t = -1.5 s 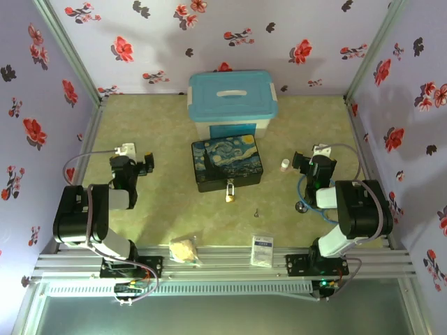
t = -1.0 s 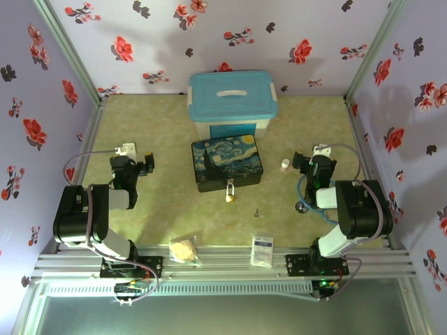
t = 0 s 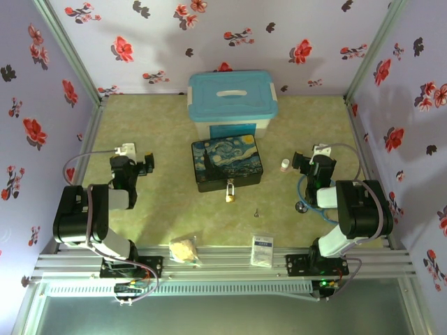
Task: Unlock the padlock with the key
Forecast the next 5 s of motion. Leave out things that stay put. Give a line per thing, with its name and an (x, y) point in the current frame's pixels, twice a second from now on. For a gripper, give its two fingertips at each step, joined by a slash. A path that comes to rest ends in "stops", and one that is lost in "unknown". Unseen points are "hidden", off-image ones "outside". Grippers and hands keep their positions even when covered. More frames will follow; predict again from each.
robot's left gripper: (123, 156)/(147, 154) (115, 147)/(139, 141) (153, 163)/(170, 155) (175, 188)/(195, 183) (193, 195)/(214, 193) (197, 195)/(217, 192) (198, 194)/(219, 191) (211, 197)/(230, 194) (228, 202)/(237, 190) (232, 200)/(233, 183) (233, 198)/(231, 181)
robot's right gripper: (301, 153)/(325, 158) (307, 138)/(331, 145) (277, 158)/(298, 165) (256, 198)/(272, 197) (254, 214)/(264, 213) (254, 214)/(261, 213) (259, 213)/(260, 213) (262, 213)/(262, 213) (256, 203)/(256, 203) (234, 188)/(235, 188) (228, 192)/(228, 192)

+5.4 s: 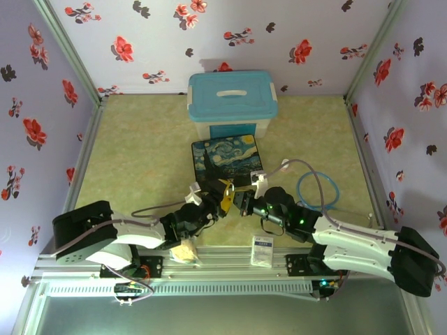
small metal key: hidden hidden hidden hidden (232, 181) (227, 182) (227, 182) (227, 180) (226, 179) (236, 185) (250, 194)
robot's left gripper: (231, 196)/(229, 183) (231, 194)/(230, 187) (232, 192)/(232, 192) (229, 176)/(229, 176) (227, 173)/(227, 173) (230, 172)/(230, 172) (229, 171)/(229, 171) (227, 172)/(227, 172) (224, 172)/(225, 172) (204, 165)/(218, 164) (216, 191)/(231, 191)
robot's right gripper: (232, 193)/(233, 193) (234, 194)/(234, 194) (236, 194)/(236, 194) (244, 181)/(254, 180) (233, 180)/(234, 176) (227, 185)/(227, 184) (228, 184)/(228, 183) (227, 182)/(227, 181) (228, 181)/(228, 181) (240, 186)/(241, 186) (253, 197)/(254, 197)

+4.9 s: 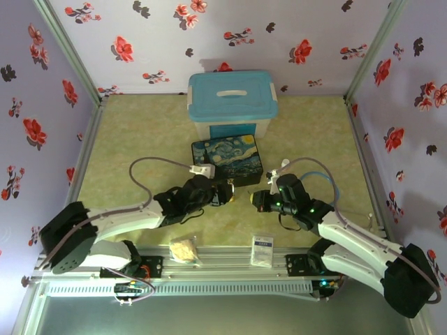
small metal key: (250, 194) (252, 195) (254, 198) (254, 198) (246, 204) (238, 208) (237, 206) (237, 204) (237, 202) stops
robot's left gripper: (215, 188)/(230, 188) (220, 196)/(235, 197) (224, 195)/(234, 196) (230, 195)/(235, 196) (228, 196)/(233, 195) (230, 196)/(235, 195) (232, 195)/(237, 193) (232, 195)/(237, 193) (233, 194)/(237, 193) (235, 193)/(239, 191) (235, 191)/(238, 190)
robot's right gripper: (252, 197)/(253, 197) (255, 198)/(255, 198) (256, 200)/(257, 200) (257, 201)/(257, 201) (252, 208)/(252, 208) (240, 210)/(240, 210) (238, 210)/(239, 210) (239, 205)/(239, 205) (240, 203)/(241, 203) (242, 200)/(242, 200) (242, 198)/(242, 198)

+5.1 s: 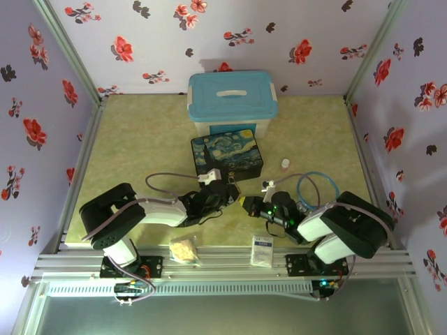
robot's right gripper: (242, 199)/(243, 199) (241, 199)/(241, 200) (242, 197)/(242, 198) (242, 193)/(243, 194) (243, 193)/(243, 193) (243, 193)/(243, 193) (243, 192)/(243, 193) (245, 193)/(249, 197) (248, 200)/(256, 198) (241, 209)/(248, 205) (241, 202)/(243, 201)

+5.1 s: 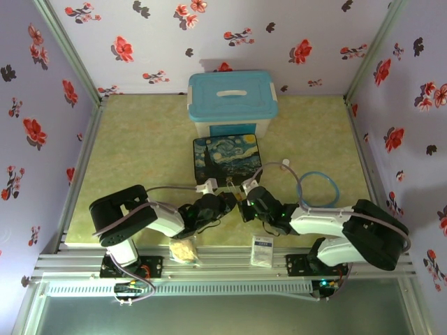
small metal key: (242, 203) (242, 203) (235, 206) hidden hidden hidden hidden (227, 208) stops
brass padlock: (235, 192) (235, 192) (229, 195) hidden hidden hidden hidden (226, 195) stops
robot's left gripper: (236, 198)/(237, 197) (236, 197)/(237, 197) (229, 200)/(230, 199) (225, 199)/(227, 199) (224, 199)/(225, 199) (225, 201)/(229, 202) (225, 203)/(233, 205) (195, 191)/(217, 188) (194, 194)/(214, 189) (192, 194)/(212, 188) (185, 176)/(208, 172)
robot's right gripper: (240, 202)/(242, 201) (240, 202)/(243, 202) (243, 200)/(251, 199) (251, 198)/(259, 197) (253, 198)/(262, 198) (254, 199)/(263, 199) (253, 199)/(263, 198) (233, 194)/(245, 192) (226, 197)/(236, 194) (227, 197)/(234, 195) (228, 197)/(233, 197)

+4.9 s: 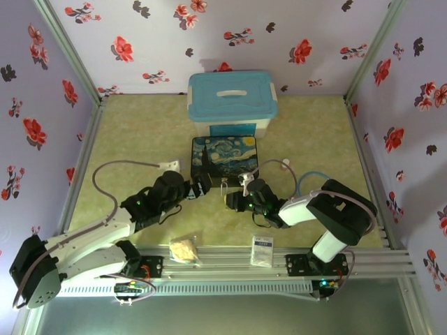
small metal key: (226, 207) (230, 206) (223, 202) (228, 204) (228, 204) hidden hidden (223, 199) (225, 197) (231, 190) (239, 187)
brass padlock: (225, 194) (230, 192) (227, 191) (230, 192) (230, 192) (231, 192) (232, 190) (230, 188) (233, 186) (240, 182) (249, 181)
Starry Night tin box: (225, 162) (227, 161) (228, 160) (229, 161) (229, 161) (229, 160) (230, 160) (231, 159) stops
robot's left gripper: (186, 182)/(207, 177) (180, 165)/(204, 164) (187, 160)/(208, 161) (187, 158)/(208, 159) (186, 158)/(208, 159) (187, 158)/(208, 159) (189, 157)/(209, 158) (190, 156)/(210, 157) (193, 156)/(210, 157) stops
robot's right gripper: (227, 197)/(232, 196) (231, 195)/(235, 195) (230, 195)/(231, 196) (235, 197)/(244, 199) (229, 199)/(242, 198) (230, 196)/(239, 196) (230, 191)/(233, 192) (224, 189)/(225, 191) (231, 185)/(232, 187) (236, 181)/(237, 183) (246, 176)/(247, 178)

